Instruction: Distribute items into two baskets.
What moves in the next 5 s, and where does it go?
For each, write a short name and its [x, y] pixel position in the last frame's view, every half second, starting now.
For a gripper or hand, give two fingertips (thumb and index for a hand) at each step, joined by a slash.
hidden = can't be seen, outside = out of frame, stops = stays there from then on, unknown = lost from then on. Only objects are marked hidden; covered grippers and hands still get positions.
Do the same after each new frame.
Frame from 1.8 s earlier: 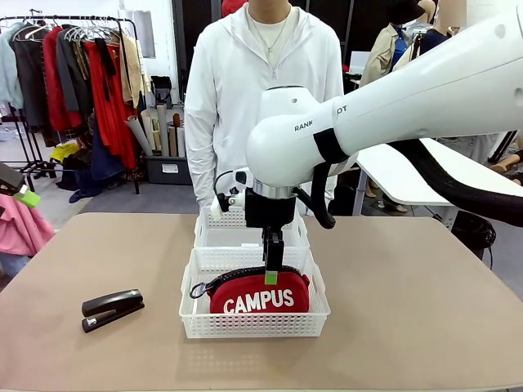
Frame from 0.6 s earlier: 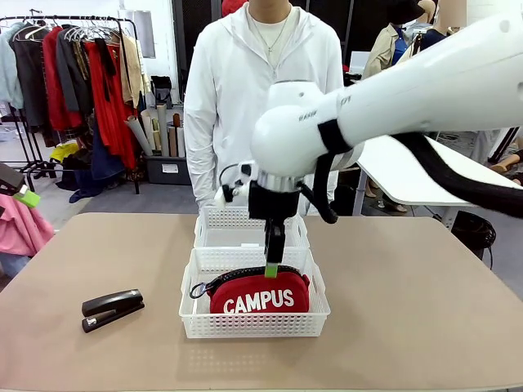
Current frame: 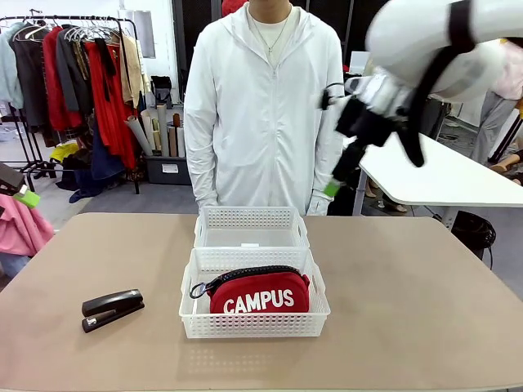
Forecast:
hand on the left: [217, 224]/[210, 234] [217, 224]/[210, 234] [218, 219]/[212, 230] [200, 220]/[187, 235] [182, 222]/[161, 240] [163, 224]/[135, 245] [165, 222]/[135, 242] [164, 222]/[134, 241] [164, 224]/[134, 243] [166, 224]/[136, 244] [169, 225]/[139, 245]
robot's left gripper: [36, 205]/[5, 213] [36, 205]/[5, 213] [36, 205]/[4, 213] [36, 205]/[4, 213] [36, 205]/[4, 213] [36, 205]/[4, 213] [36, 205]/[4, 213] [47, 208]/[16, 215] [72, 216]/[44, 213] [88, 234]/[66, 221] [97, 258]/[79, 239]
robot's right gripper: [333, 188]/[322, 198] [408, 192]/[396, 197] [457, 214]/[446, 211] [467, 219]/[458, 213] [463, 221]/[455, 215] stops

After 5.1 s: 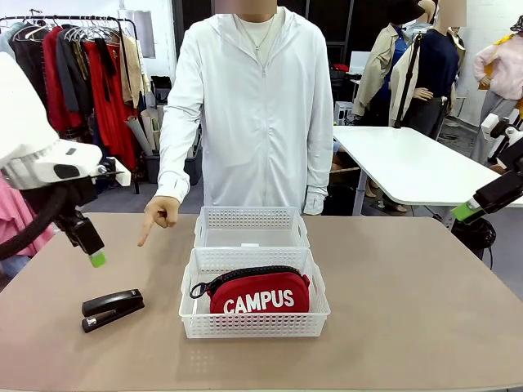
black stapler: [113, 310] [113, 310] [113, 310] [113, 310] [113, 310] [113, 310] [113, 309] [113, 309] [107, 292] [91, 250] [74, 208]
hand on the left: [170, 225]/[140, 245] [171, 225]/[142, 244] [172, 226]/[143, 245] [172, 226]/[144, 245] [172, 227]/[143, 245] [171, 227]/[142, 246] [182, 224]/[160, 240] [195, 220]/[183, 232] [204, 219]/[197, 229] [205, 220]/[199, 231] [206, 222]/[200, 232]
robot's left gripper: [100, 263]/[81, 243] [109, 283]/[93, 262] [122, 294]/[107, 272] [128, 305]/[115, 281] [128, 316]/[116, 291] [125, 317]/[114, 294] [125, 316]/[119, 303] [125, 313]/[121, 304] [126, 307]/[122, 298] [114, 248]/[114, 239] [83, 209]/[86, 200]

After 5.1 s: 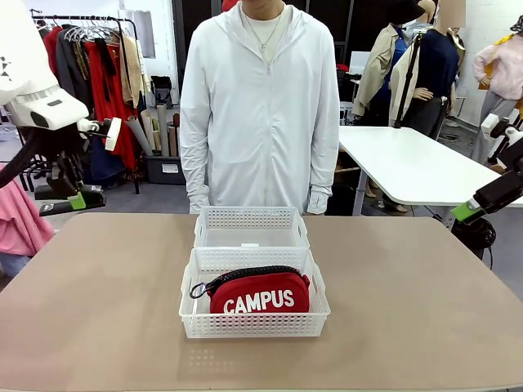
black stapler: [71, 199] [71, 200] [72, 201] [72, 201] [72, 201] [72, 201] [72, 201] [103, 203] [133, 206] [171, 207] [206, 210]
hand on the left: [207, 222]/[200, 233] [210, 222]/[203, 233] [213, 222]/[207, 233] [253, 173]/[247, 191] [260, 175]/[253, 200] [258, 178]/[250, 203] [256, 177]/[248, 202] [258, 179]/[250, 203] [261, 181]/[252, 205] stops
robot's left gripper: [81, 207]/[84, 198] [82, 208]/[84, 200] [82, 208]/[84, 199] [82, 208]/[84, 199] [82, 208]/[84, 199] [82, 208]/[84, 199] [82, 208]/[84, 199] [101, 216]/[104, 207] [145, 218]/[148, 210] [180, 213]/[182, 206] [215, 214]/[216, 207]

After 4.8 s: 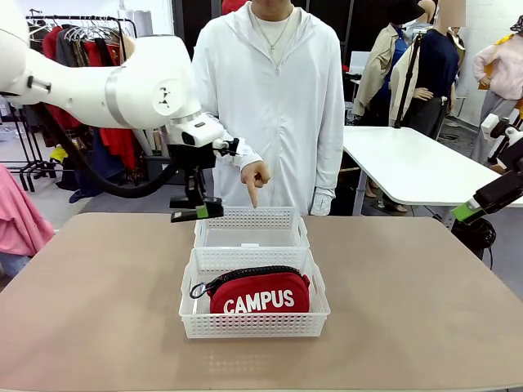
black stapler: [197, 209] [220, 212] [233, 219] [243, 226] [244, 233] [245, 241] [246, 247] stops
hand on the left: [264, 182]/[255, 207] [264, 182]/[254, 207] [263, 182]/[254, 207] [263, 182]/[254, 207] outside outside outside [215, 223]/[209, 234] stops
robot's left gripper: [205, 216]/[206, 208] [228, 220]/[229, 212] [245, 227]/[246, 220] [250, 234]/[251, 227] [251, 247]/[252, 240] [251, 253]/[252, 246] [251, 252]/[253, 240] [249, 240]/[251, 222] stops

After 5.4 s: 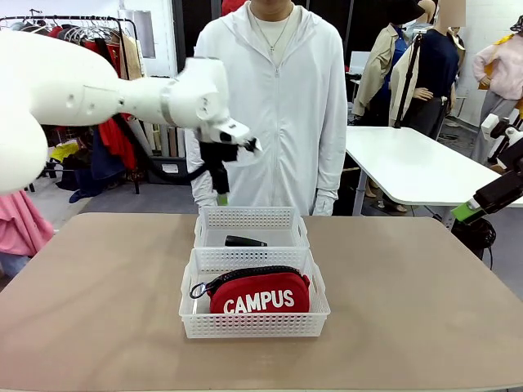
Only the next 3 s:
robot's left gripper: [227, 208]/[223, 192] [194, 164]/[180, 156] [149, 154]/[131, 154] [122, 163]/[105, 170] [113, 169]/[98, 177] [114, 178]/[102, 183] [114, 179]/[102, 183]

